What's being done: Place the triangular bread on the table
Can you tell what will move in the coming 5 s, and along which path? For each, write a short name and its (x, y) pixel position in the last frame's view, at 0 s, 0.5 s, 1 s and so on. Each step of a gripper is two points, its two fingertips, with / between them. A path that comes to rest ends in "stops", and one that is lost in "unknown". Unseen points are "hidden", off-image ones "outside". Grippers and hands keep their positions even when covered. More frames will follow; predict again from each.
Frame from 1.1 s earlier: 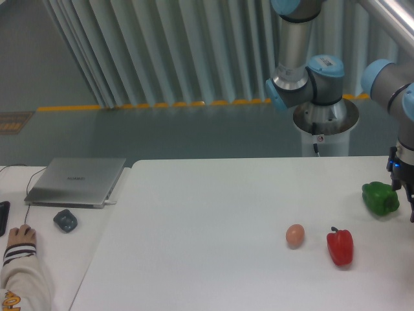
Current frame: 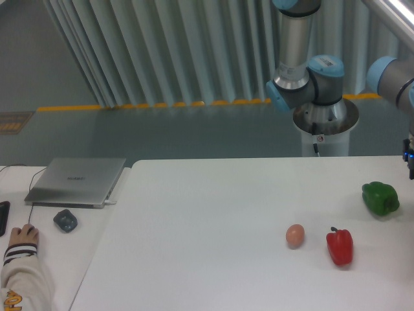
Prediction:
triangular bread: hidden hidden hidden hidden hidden hidden (401, 205) (349, 223) (313, 243) (303, 269) (301, 296)
gripper: outside outside outside outside outside outside (412, 197)/(410, 195) (331, 215)/(330, 213) (307, 231)/(305, 229) (307, 240)/(286, 222) (331, 227)/(308, 211)

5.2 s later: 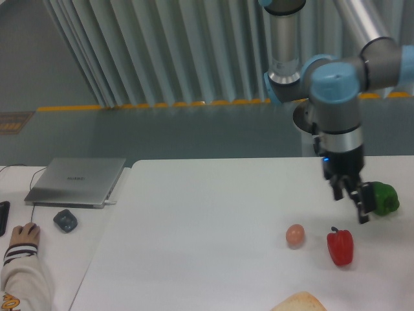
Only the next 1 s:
gripper: (357, 223)/(334, 202) (404, 207)/(380, 183) outside/(412, 174)

